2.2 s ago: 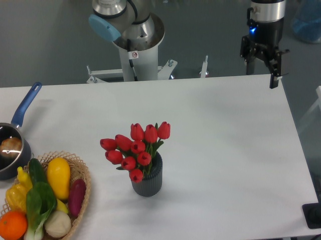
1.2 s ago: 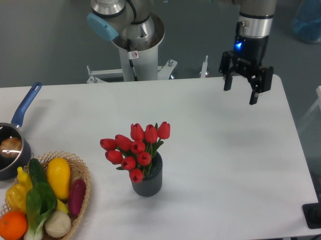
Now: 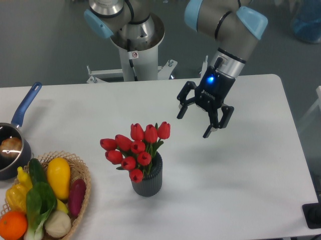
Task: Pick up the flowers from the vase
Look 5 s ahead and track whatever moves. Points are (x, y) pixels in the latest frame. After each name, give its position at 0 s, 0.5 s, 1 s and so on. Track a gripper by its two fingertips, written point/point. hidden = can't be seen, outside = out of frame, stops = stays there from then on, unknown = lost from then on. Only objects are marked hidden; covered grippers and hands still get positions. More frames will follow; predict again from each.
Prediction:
gripper: (203, 136)/(179, 119) (197, 141)/(172, 123) (184, 146)/(159, 125) (175, 150)/(153, 128) (171, 154)/(151, 133) (168, 154)/(148, 132) (161, 157)/(142, 135) (155, 160)/(137, 137) (151, 163)/(133, 140) stops

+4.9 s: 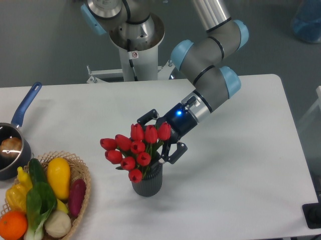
gripper: (150, 165)/(132, 142) (154, 167)/(136, 143) (152, 168)/(134, 144) (151, 168)/(132, 144) (151, 170)/(131, 145) (149, 170)/(130, 145) (148, 169)/(129, 146) (146, 170)/(129, 147) (147, 170)/(129, 148) (143, 168)/(130, 152) (143, 168)/(131, 152)

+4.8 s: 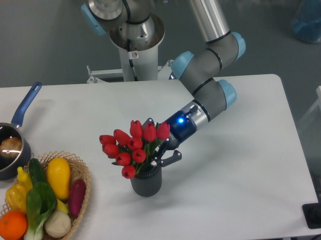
red tulip bouquet: (136, 149) (137, 149) (138, 148) (138, 147) (140, 140) (142, 132) (146, 124) (150, 115) (150, 106) (155, 100) (166, 96)
gripper: (143, 168)/(130, 152) (142, 167)/(131, 154) (141, 166)/(132, 154) (144, 165)/(135, 153) (145, 160)/(134, 148) (146, 153)/(135, 140) (148, 146)/(136, 133) (154, 139)/(141, 124) (147, 129)/(133, 113) (150, 126)/(137, 110) (164, 122)/(150, 106)

